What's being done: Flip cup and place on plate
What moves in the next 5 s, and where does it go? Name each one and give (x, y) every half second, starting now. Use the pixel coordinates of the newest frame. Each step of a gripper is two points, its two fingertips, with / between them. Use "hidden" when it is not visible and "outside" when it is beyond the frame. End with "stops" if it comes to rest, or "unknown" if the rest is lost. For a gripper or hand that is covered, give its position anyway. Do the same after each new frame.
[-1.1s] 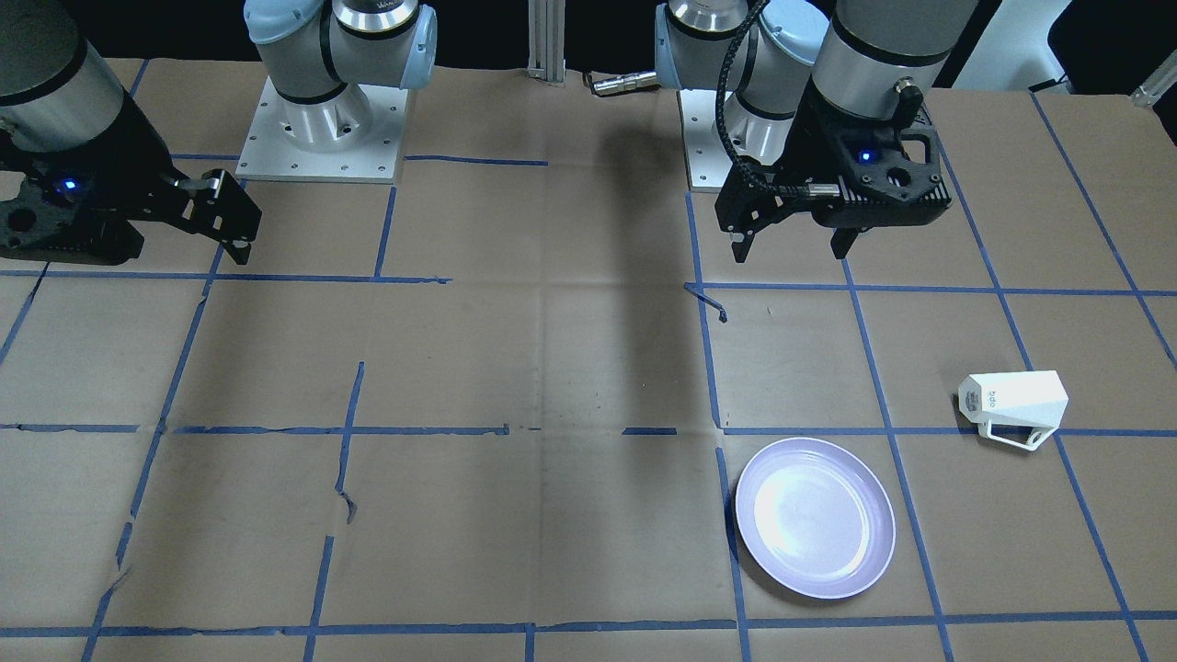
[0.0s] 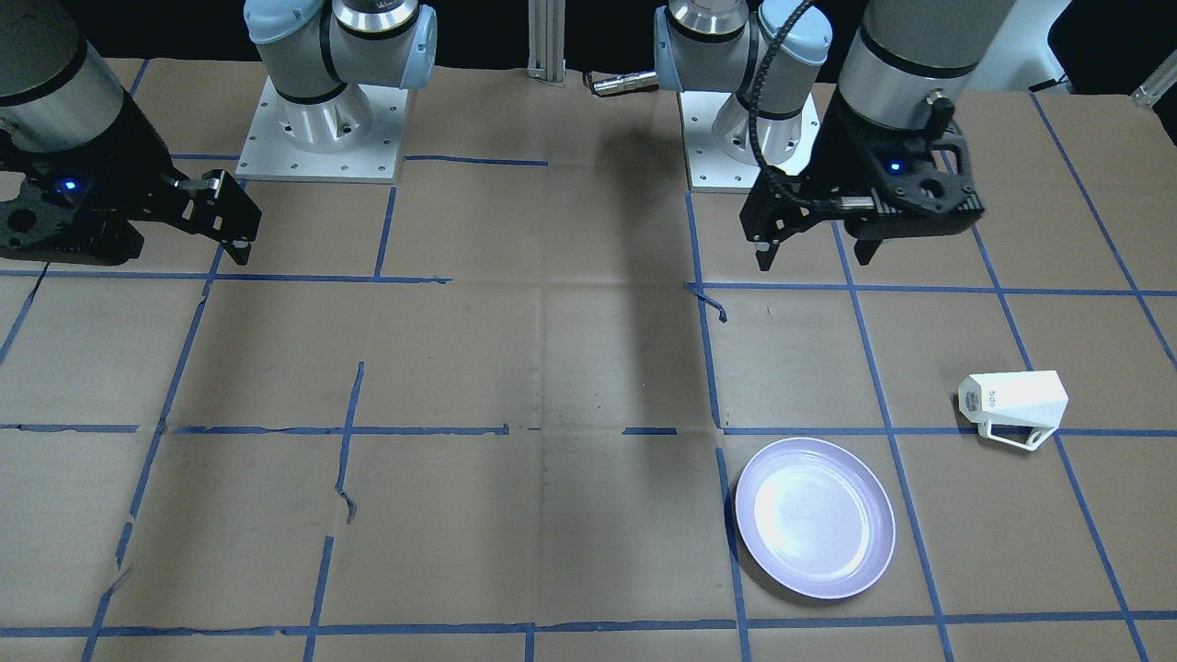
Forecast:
white faceted cup with handle: (1013, 403) (1013, 403) (1013, 403) (1013, 403) (1013, 403) (1013, 403) (1013, 403) (1013, 403) (1018, 401) (1041, 391) (1060, 383)
robot's left gripper: (854, 262)/(765, 267) (1045, 307)/(955, 309) outside/(1175, 323) outside outside/(1168, 383) (1096, 409)/(1099, 380) (1049, 402)/(1062, 368) (1036, 396)/(1054, 363) (1032, 387)/(1038, 377) (1066, 363)/(1067, 361) (1122, 311)/(1123, 309)

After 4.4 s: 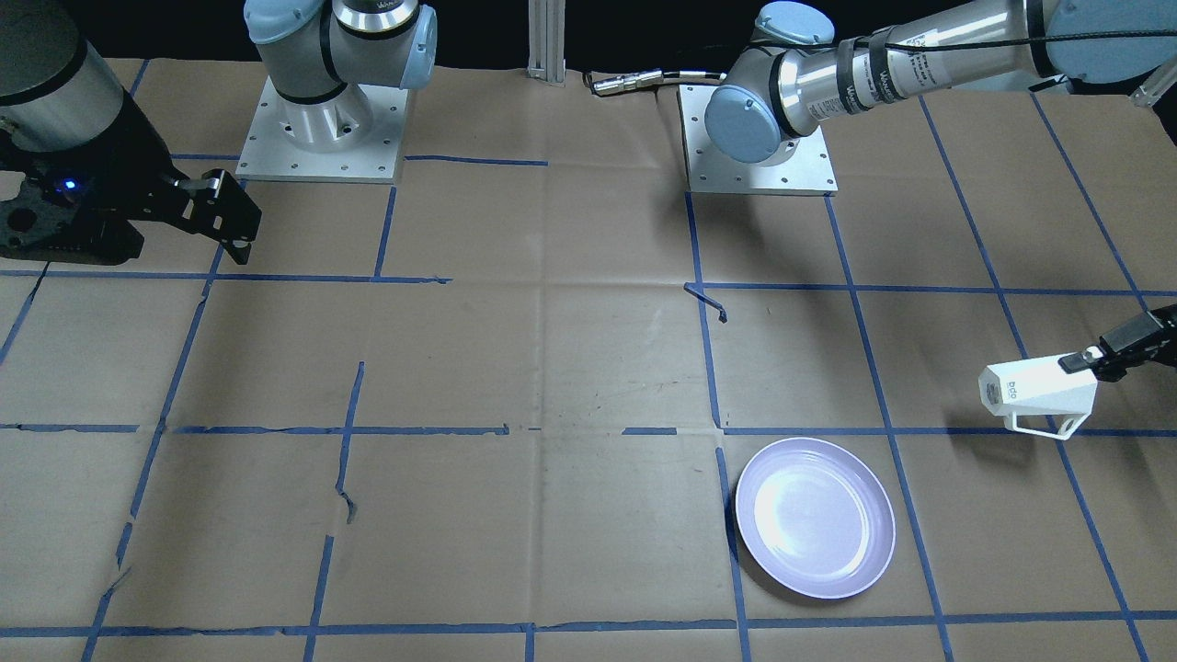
white faceted cup with handle: (1039, 392) (1057, 384) (1075, 376) (1079, 376) (1008, 415) (937, 454) (883, 481) (865, 483) (848, 484) stops
robot's left gripper: (1060, 369)/(1061, 367) (1116, 316)/(1117, 315) (1137, 305)/(1138, 304) (1089, 351)/(1087, 351) (976, 404)/(972, 404) (866, 416)/(862, 417) (854, 460)/(851, 460) (829, 470)/(826, 470) (815, 481)/(811, 481) (837, 488)/(801, 488) (858, 428)/(778, 428)

